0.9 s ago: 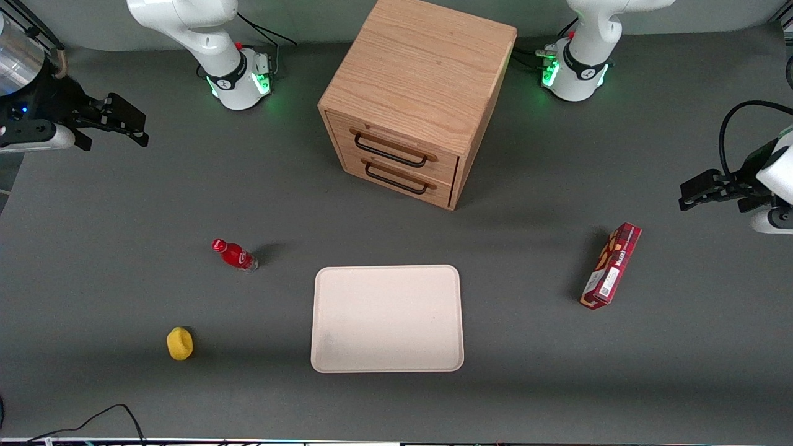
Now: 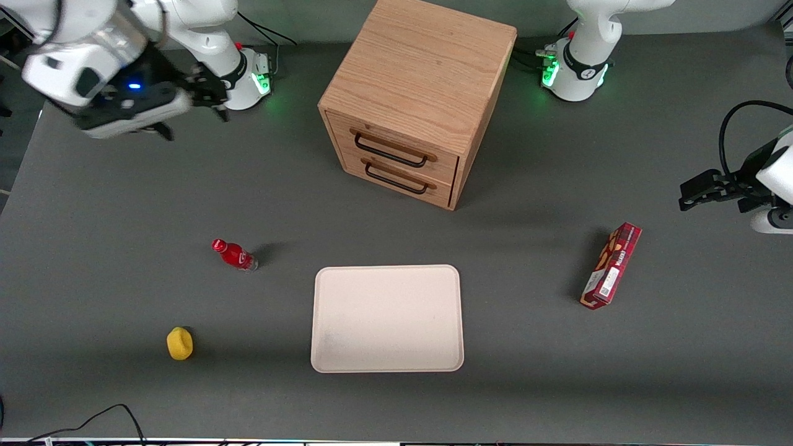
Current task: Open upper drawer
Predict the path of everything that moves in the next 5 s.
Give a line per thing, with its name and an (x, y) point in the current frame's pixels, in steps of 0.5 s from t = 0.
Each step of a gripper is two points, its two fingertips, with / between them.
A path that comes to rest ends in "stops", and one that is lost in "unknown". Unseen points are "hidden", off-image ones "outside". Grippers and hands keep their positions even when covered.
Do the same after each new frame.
wooden upper drawer with black handle: (413, 100) (413, 100) (413, 100) (413, 100) (413, 100) (409, 109) (400, 129) (391, 149) (381, 169) (373, 187) (371, 193)
gripper: (171, 136)/(222, 120) (300, 164)/(334, 131) (367, 180)/(386, 143) (379, 181)/(394, 145) (381, 189)/(396, 154) (377, 201)/(393, 166) (367, 226)/(381, 189) (353, 249)/(366, 211) (339, 272)/(352, 234) (331, 293)/(343, 254) (317, 283)/(332, 239)

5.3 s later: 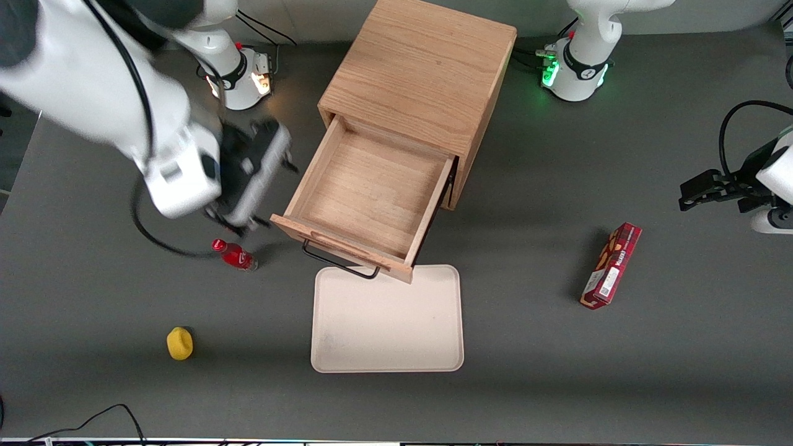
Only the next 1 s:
gripper: (267, 221)/(294, 172) (155, 142)/(207, 110) (57, 123)/(115, 110)

